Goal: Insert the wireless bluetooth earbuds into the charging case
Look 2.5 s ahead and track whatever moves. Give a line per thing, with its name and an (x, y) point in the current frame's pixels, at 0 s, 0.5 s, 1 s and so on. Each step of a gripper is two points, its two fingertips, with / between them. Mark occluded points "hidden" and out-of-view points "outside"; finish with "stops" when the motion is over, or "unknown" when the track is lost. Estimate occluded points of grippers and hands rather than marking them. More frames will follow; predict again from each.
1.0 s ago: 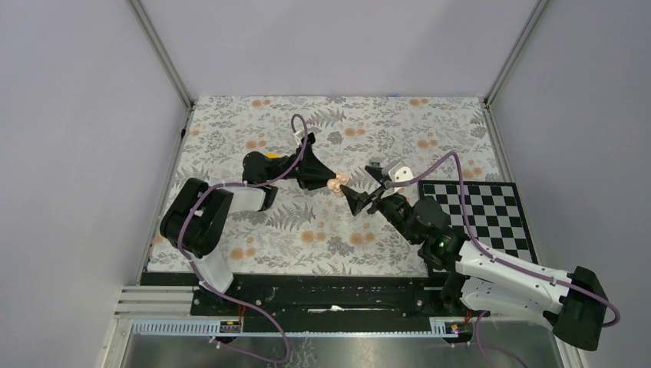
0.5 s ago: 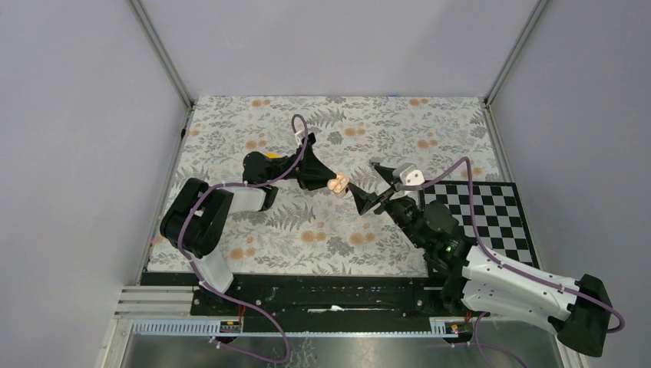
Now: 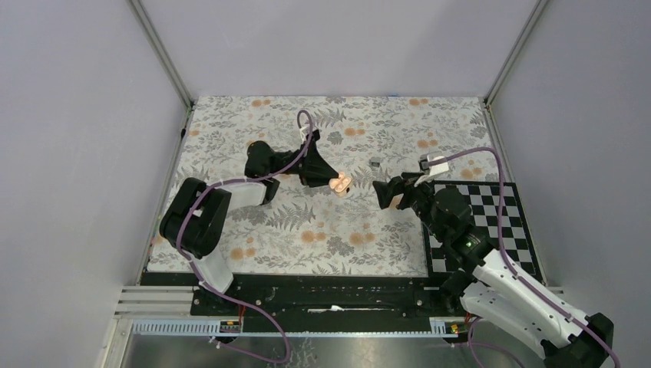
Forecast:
peach earbud charging case: (340, 184) (351, 184) (351, 200) stops
robot's left gripper: (340, 178)/(339, 175) (348, 183)/(350, 181) (352, 192)/(355, 191) (346, 195)/(349, 194) (339, 195)/(350, 191) (307, 154)/(331, 155)
robot's right gripper: (374, 181)/(401, 173) (395, 201)/(423, 198) (397, 204)/(426, 201) (396, 204)/(425, 201) (394, 205)/(422, 202) (386, 195)/(416, 195)

